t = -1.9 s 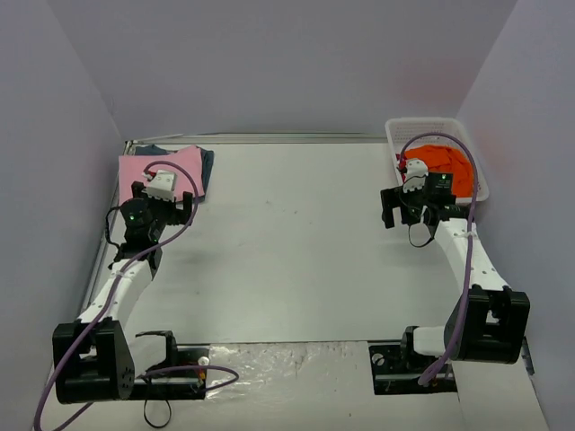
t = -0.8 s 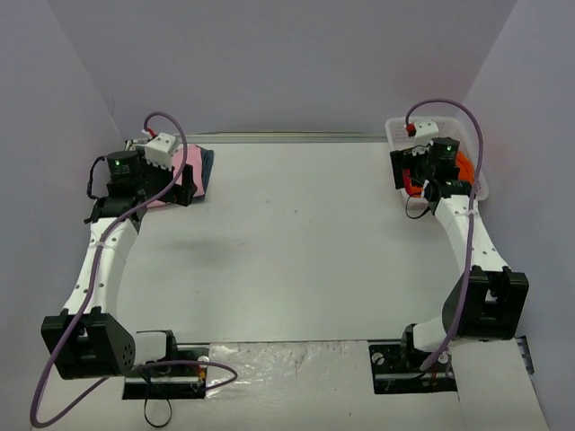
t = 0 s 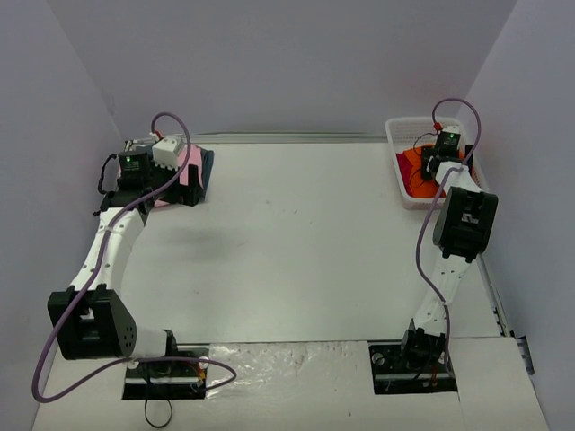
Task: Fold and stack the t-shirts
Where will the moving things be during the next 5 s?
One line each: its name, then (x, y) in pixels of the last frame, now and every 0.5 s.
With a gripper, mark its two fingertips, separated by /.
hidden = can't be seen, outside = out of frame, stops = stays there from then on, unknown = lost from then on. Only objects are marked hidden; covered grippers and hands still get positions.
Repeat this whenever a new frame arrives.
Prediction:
orange t-shirt: (438, 171) (436, 167) (435, 167) (427, 165) (420, 162) (403, 148) (361, 167) (318, 237) (314, 244) stops
robot's left gripper: (173, 185)/(203, 192) (172, 191)/(202, 199) (169, 195)/(199, 204) (169, 198)/(198, 206) (167, 201)/(196, 209) (165, 199)/(195, 208) (166, 197)/(195, 205) (170, 196)/(199, 206) (195, 207)/(219, 219) (171, 206)/(199, 213) (160, 204)/(189, 210)
robot's right gripper: (433, 174)/(464, 174) (440, 169)/(443, 169) (434, 165)/(437, 166) (426, 162)/(429, 162) (409, 146)/(413, 146) (411, 121)/(415, 121) (373, 107)/(377, 105) (342, 199)/(364, 172) (337, 235)/(350, 214) (284, 285)/(284, 264) (290, 291)/(290, 272)

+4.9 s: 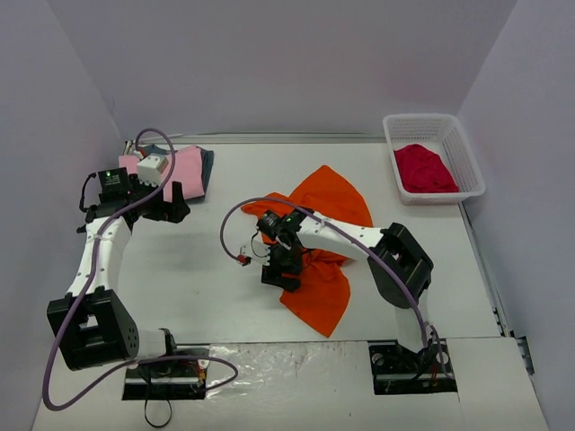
orange t-shirt: (314, 244) (314, 244) (304, 232) (294, 220) (305, 227) (317, 235) (323, 239) stops
robot's left gripper: (160, 204)/(189, 210) (162, 206)/(190, 211) (165, 206)/(190, 211) (164, 205)/(191, 211) (176, 206)/(202, 214) (191, 211)/(214, 223) (177, 211)/(203, 222) (163, 218)/(193, 229) (163, 220)/(192, 232) stops
robot's right gripper: (290, 291)/(290, 272) (292, 287)/(292, 277) (292, 281)/(292, 279) (335, 169)/(336, 168) (360, 190)/(361, 189) (352, 200)/(368, 178) (306, 215)/(311, 191) (287, 237)/(285, 217) (282, 240)/(279, 223) (283, 237)/(282, 228) (284, 232)/(283, 231)

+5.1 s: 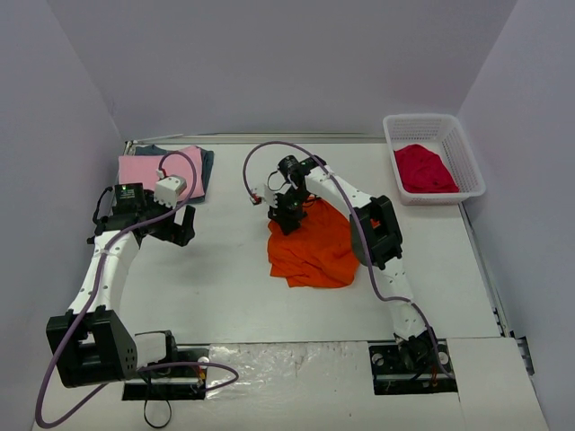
orange t-shirt: (323, 239) (323, 239) (323, 239) (323, 239) (323, 239) (326, 230) (331, 207) (334, 197) stops
robot's left gripper: (164, 223)/(193, 234) (164, 223)/(192, 234) (165, 224)/(193, 235) (166, 223)/(194, 235) (168, 224)/(196, 235) (172, 225)/(199, 237) (194, 225)/(217, 242) (233, 203)/(254, 219) (267, 179)/(288, 186) (289, 179)/(303, 177) (303, 186)/(305, 186)
robot's right gripper: (284, 235)/(283, 228) (282, 231)/(282, 219) (283, 232)/(282, 224) (283, 229)/(283, 226) (285, 222)/(285, 221) (289, 207)/(289, 206) (354, 144)/(355, 142) (370, 171)/(371, 170) (383, 190)/(385, 189) (381, 199)/(382, 198) (379, 199)/(381, 198)

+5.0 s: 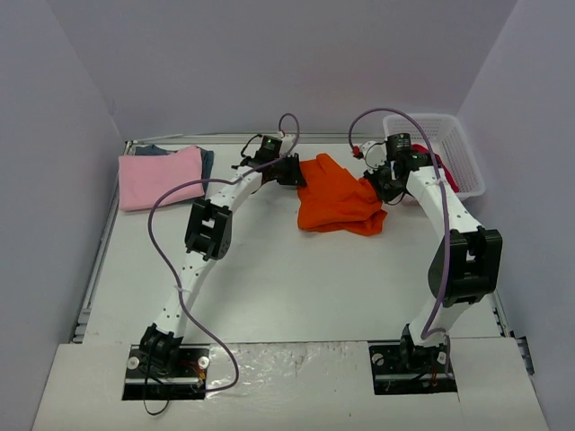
orange t-shirt: (339, 198) (315, 200) (293, 181) (300, 218) (312, 238) (318, 239) (319, 239) (319, 239) (319, 239) (320, 237) (315, 236)
robot's left gripper: (303, 186)/(305, 186) (255, 186)/(257, 186) (188, 146)/(191, 147) (203, 221)/(206, 222) (208, 236)/(231, 255) (210, 232)/(228, 261) (240, 253)/(244, 285) (241, 260)/(242, 287) (244, 266)/(244, 276) (241, 267)/(241, 269) (233, 245)/(233, 247)
robot's right gripper: (379, 199)/(381, 198) (385, 190)/(387, 190) (402, 167)/(403, 166) (399, 177)/(400, 176) (393, 188)/(395, 187) (388, 194)/(389, 193) (385, 198)/(386, 197) (384, 202)/(385, 201) stops

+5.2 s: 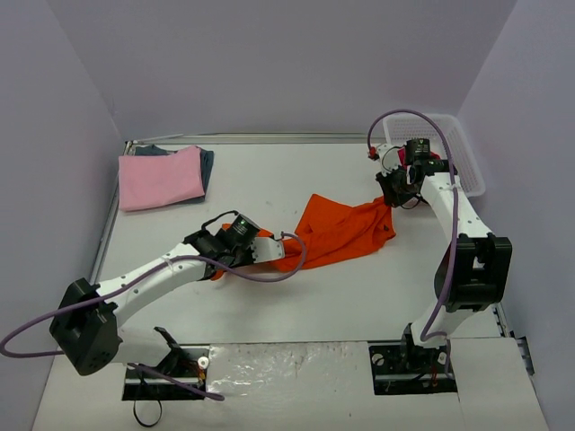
orange t-shirt: (313, 235) (311, 237) (311, 237) (307, 223) (304, 208) (297, 207) (269, 283) stops
robot's left gripper: (230, 250)/(231, 252) (231, 257)/(231, 260) (232, 260)/(232, 262) (207, 220)/(209, 222) (190, 155)/(192, 157) (147, 173)/(150, 174) (185, 219)/(187, 220) (188, 230)/(190, 232) (189, 232)/(191, 234) stops
robot's right gripper: (386, 203)/(387, 202) (386, 204)/(387, 203) (386, 204)/(388, 203) (387, 202)/(389, 201) (410, 143)/(412, 142) (441, 180)/(446, 177) (404, 218)/(422, 202) (353, 260)/(356, 252) (340, 284)/(340, 279) (337, 278)/(339, 274) (353, 271)/(356, 267)

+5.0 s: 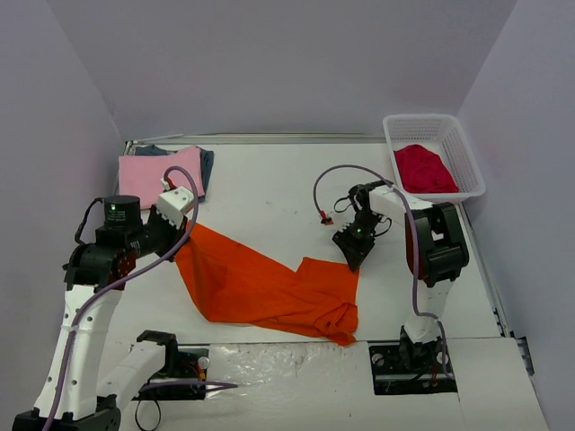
orange t-shirt: (269, 286) (271, 282) (274, 277) (277, 262) (287, 246) (296, 240) (296, 242) (292, 249) (287, 254) stops
robot's left gripper: (188, 236)/(190, 238) (187, 236)/(189, 238) (189, 235)/(191, 236) (188, 233)/(190, 235) (186, 232)/(188, 234) (190, 246)/(191, 247) (185, 260)/(187, 262) (185, 264)/(186, 267) (190, 271)/(191, 273) (193, 271)/(194, 273) (193, 268)/(194, 270)
robot's right gripper: (352, 270)/(356, 266) (356, 275)/(357, 274) (350, 232)/(351, 232) (350, 212)/(350, 211) (358, 190)/(359, 190) (368, 186)/(369, 185) (369, 185)/(371, 184) (366, 189)/(375, 183) (354, 212)/(361, 207) (333, 233)/(337, 229) (334, 229)/(334, 228)

